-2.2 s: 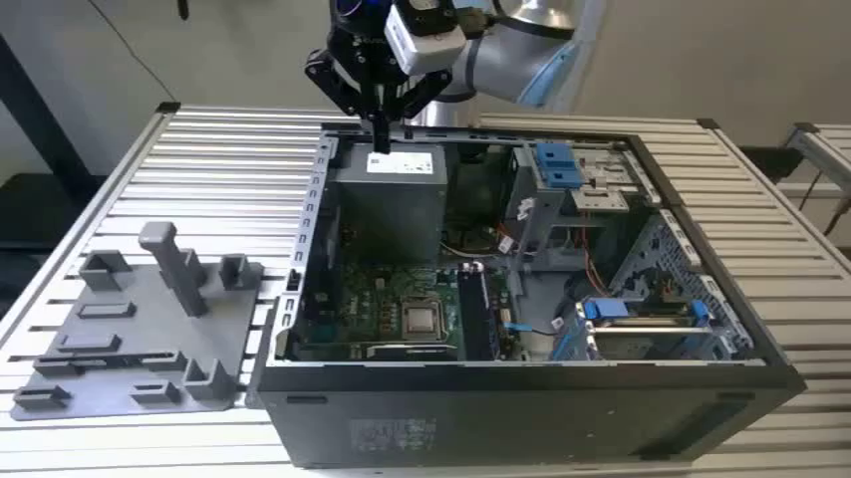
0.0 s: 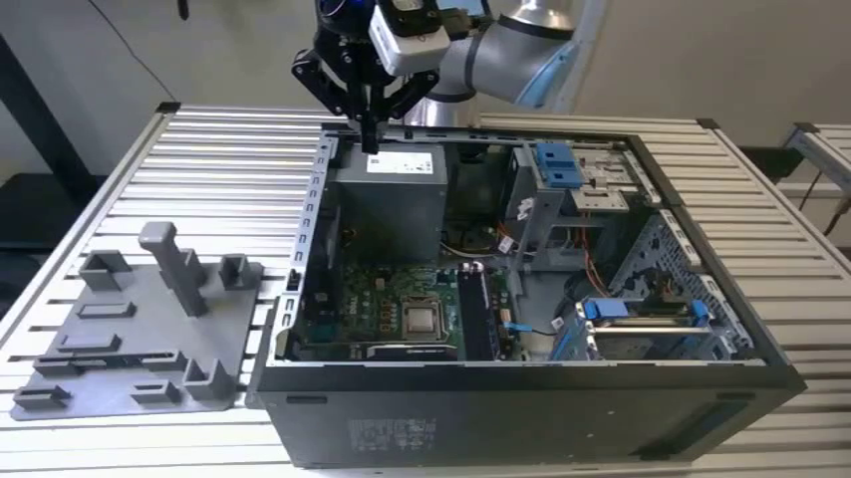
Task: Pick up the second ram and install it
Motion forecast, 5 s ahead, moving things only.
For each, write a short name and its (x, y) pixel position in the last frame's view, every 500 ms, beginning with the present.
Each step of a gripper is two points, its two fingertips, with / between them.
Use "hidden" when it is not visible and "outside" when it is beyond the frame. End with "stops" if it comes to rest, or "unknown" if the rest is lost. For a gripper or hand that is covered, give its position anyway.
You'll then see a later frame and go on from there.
gripper: (369, 147)/(369, 147) (363, 148)/(362, 148) (353, 150)/(353, 149) (345, 151)/(344, 150) (341, 151)/(340, 151) (340, 151)/(340, 151) (340, 151)/(340, 151) (337, 151)/(336, 151) (332, 151)/(331, 151) (326, 151)/(326, 151) (321, 151)/(320, 151)

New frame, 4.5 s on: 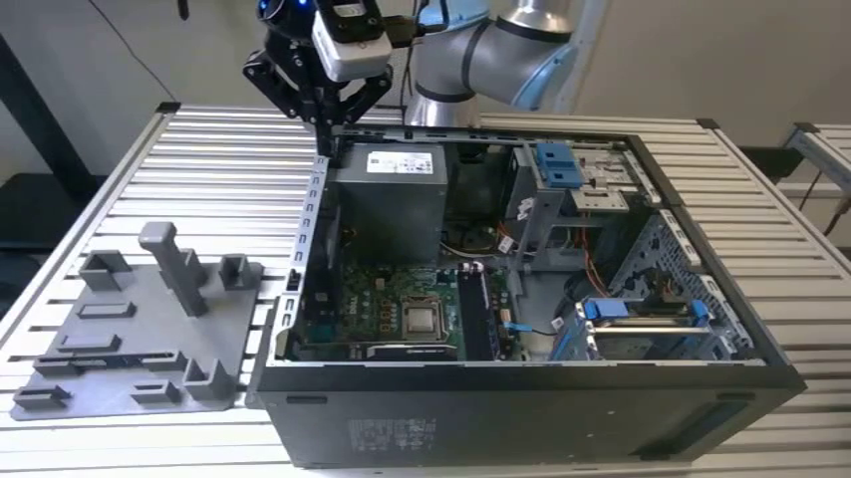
gripper: (326, 151)/(326, 151) (321, 151)/(320, 151) (316, 151)/(316, 151) (311, 151)/(310, 151) (304, 151)/(303, 151) (298, 151)/(298, 151) (292, 151)/(291, 151) (284, 151)/(283, 151) (276, 152)/(276, 152) (271, 152)/(270, 152) (265, 152)/(265, 152)

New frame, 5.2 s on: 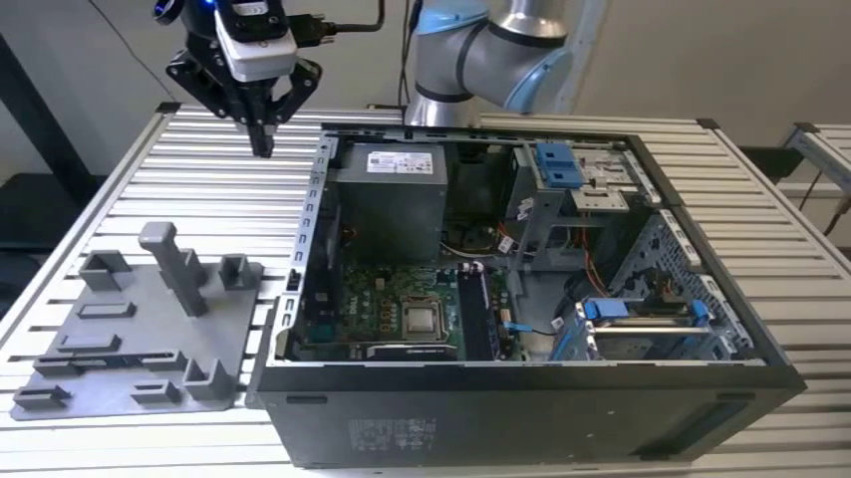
gripper: (263, 152)/(262, 152) (257, 152)/(256, 152) (250, 152)/(249, 152) (244, 152)/(243, 152) (240, 153)/(239, 153) (236, 153)/(235, 153) (231, 153)/(231, 153) (227, 153)/(227, 153) (223, 154)/(222, 153) (218, 154)/(218, 154) (214, 154)/(214, 154)

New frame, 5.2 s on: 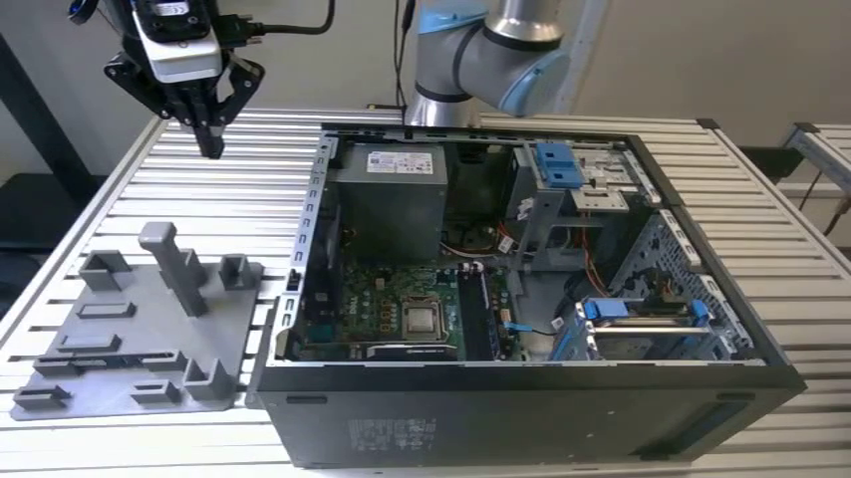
gripper: (212, 154)/(212, 154) (208, 154)/(208, 154) (204, 154)/(204, 154) (200, 155)/(199, 154) (195, 155)/(195, 155) (190, 155)/(190, 155) (189, 155)/(189, 155) (189, 155)/(188, 155) (185, 155)/(185, 155) stops

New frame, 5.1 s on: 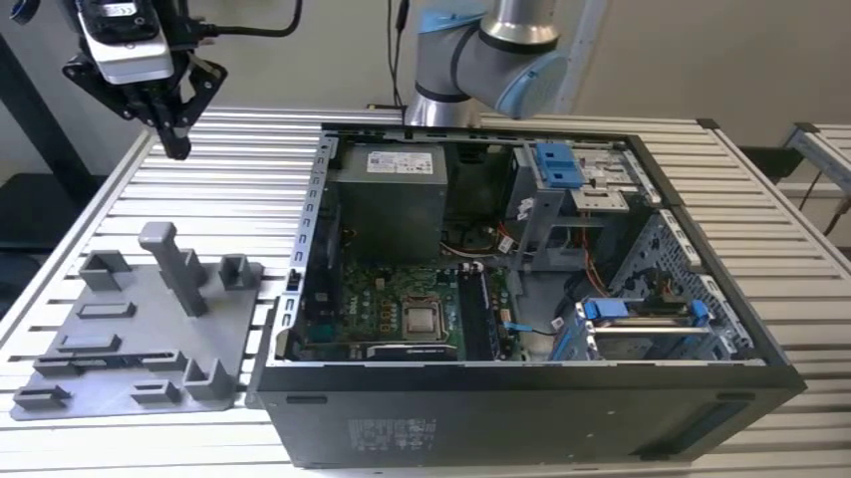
gripper: (179, 155)/(179, 155) (177, 157)/(176, 157) (175, 160)/(175, 160) (173, 161)/(172, 161) (160, 161)/(159, 161) (147, 161)/(147, 161) (133, 161)/(132, 161) (114, 162)/(113, 162) (98, 162)/(97, 162) (86, 162)/(85, 162) (85, 162)/(84, 162)

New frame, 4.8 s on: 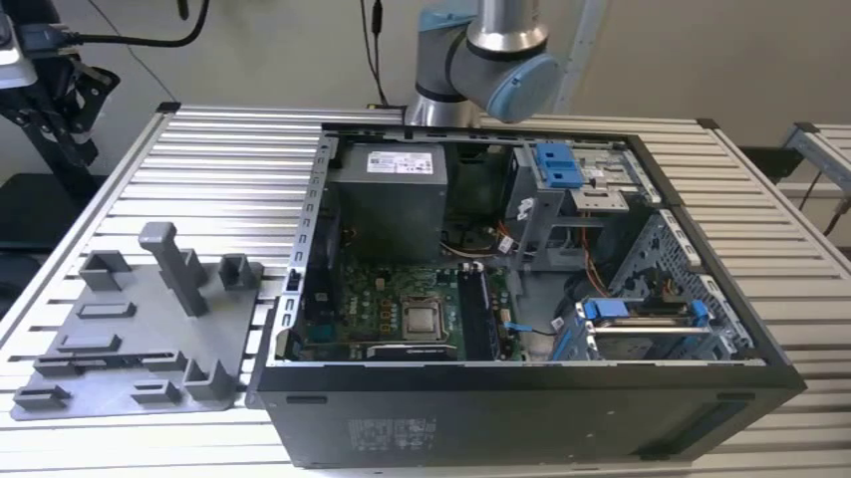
gripper: (85, 162)/(84, 162) (84, 164)/(83, 164) (79, 172)/(79, 172) (73, 184)/(72, 184) (66, 197)/(65, 197) (56, 214)/(56, 214) (45, 233)/(45, 233) (33, 254)/(33, 254) (28, 265)/(27, 265) stops

